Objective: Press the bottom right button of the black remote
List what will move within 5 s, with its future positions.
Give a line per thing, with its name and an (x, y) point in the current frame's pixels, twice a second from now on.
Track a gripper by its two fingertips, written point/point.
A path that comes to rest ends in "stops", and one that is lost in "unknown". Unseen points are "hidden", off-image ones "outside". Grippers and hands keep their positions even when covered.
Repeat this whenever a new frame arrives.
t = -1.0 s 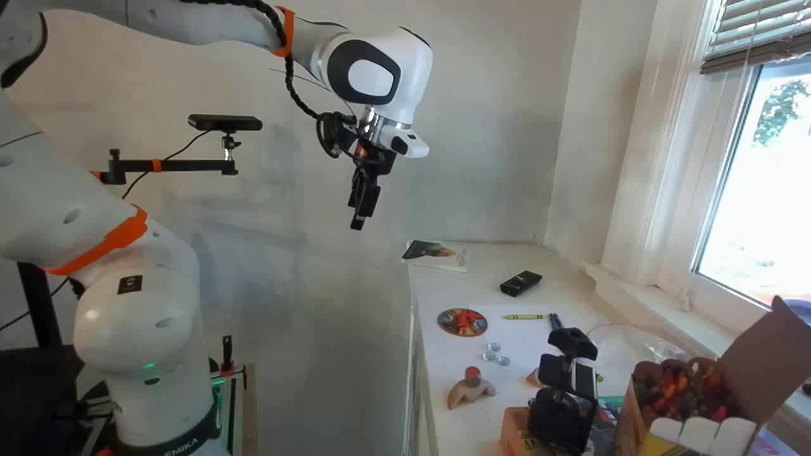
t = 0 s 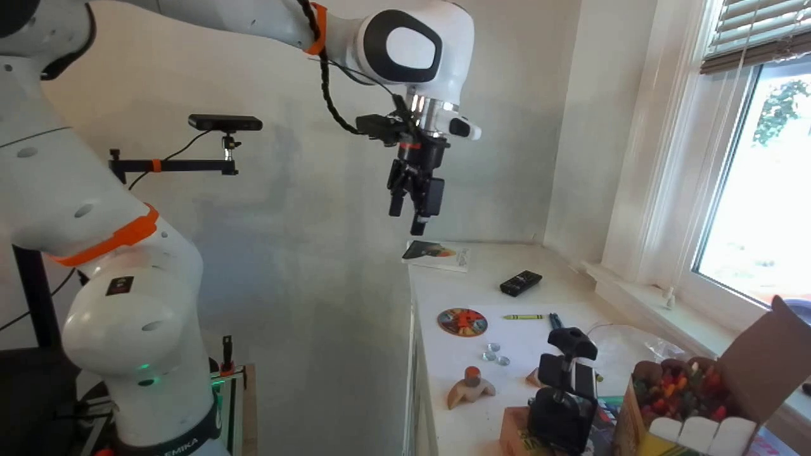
gripper: (416, 236)/(395, 218) (498, 224)/(459, 214) (518, 230)/(477, 221) (522, 236)/(491, 230) (527, 252)/(521, 251) (526, 262)/(525, 262) (525, 270)/(524, 270) (516, 278)/(516, 278) (516, 280)/(515, 280) (516, 289)/(516, 289) (516, 289)/(516, 289)

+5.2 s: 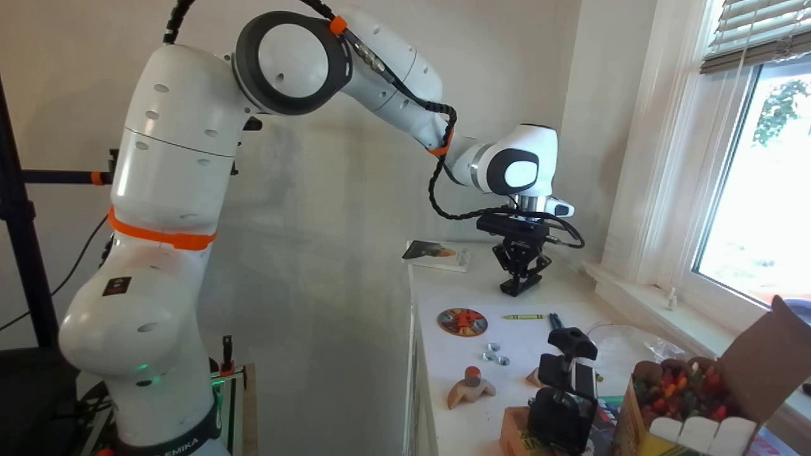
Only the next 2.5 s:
gripper: (517, 290)/(517, 290) (518, 291)/(518, 291) (517, 291)/(517, 291) (517, 291)/(517, 291) (513, 278)/(512, 278) (516, 262)/(503, 258)

